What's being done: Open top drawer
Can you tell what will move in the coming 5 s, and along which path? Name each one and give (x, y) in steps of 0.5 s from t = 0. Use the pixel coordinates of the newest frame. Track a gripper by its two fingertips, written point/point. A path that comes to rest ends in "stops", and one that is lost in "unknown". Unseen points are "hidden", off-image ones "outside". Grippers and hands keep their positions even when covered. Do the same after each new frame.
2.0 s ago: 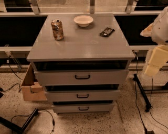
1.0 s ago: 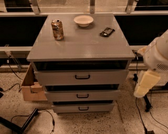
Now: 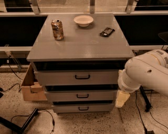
robot gripper with yellow fingers: (118, 107)/(120, 71) (115, 103)/(115, 71) (115, 97)/(114, 68) (113, 94)/(113, 70) (112, 92)/(112, 72) (111, 89)/(111, 74) (111, 84)/(111, 77) stops

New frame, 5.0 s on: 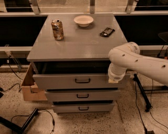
grey drawer with black handle: (82, 74) (82, 74) (82, 74) (82, 75) (82, 75) (82, 77) (82, 79) (82, 81) stops
robot gripper with yellow fingers: (111, 83)/(111, 77) (111, 85)/(111, 77) (111, 89)/(112, 76) (112, 92)/(112, 75) (113, 95)/(113, 75) (113, 95)/(113, 76) (114, 90)/(114, 82) (114, 95)/(114, 79) (115, 98)/(114, 77) (115, 102)/(113, 75) (116, 107)/(114, 77)

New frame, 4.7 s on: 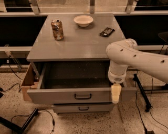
grey drawer with black handle: (82, 82) (82, 82) (82, 82) (82, 84) (82, 90) (82, 94) (82, 95) (82, 95) (82, 95) (82, 96) (82, 97)
robot gripper with yellow fingers: (115, 103)/(113, 74) (116, 109)/(114, 78) (116, 114)/(115, 82) (116, 120)/(115, 89) (115, 116)/(114, 106) (115, 123)/(114, 99) (117, 129)/(116, 94) (120, 131)/(118, 91) (120, 128)/(118, 99) (119, 124)/(118, 109) (122, 129)/(119, 107)

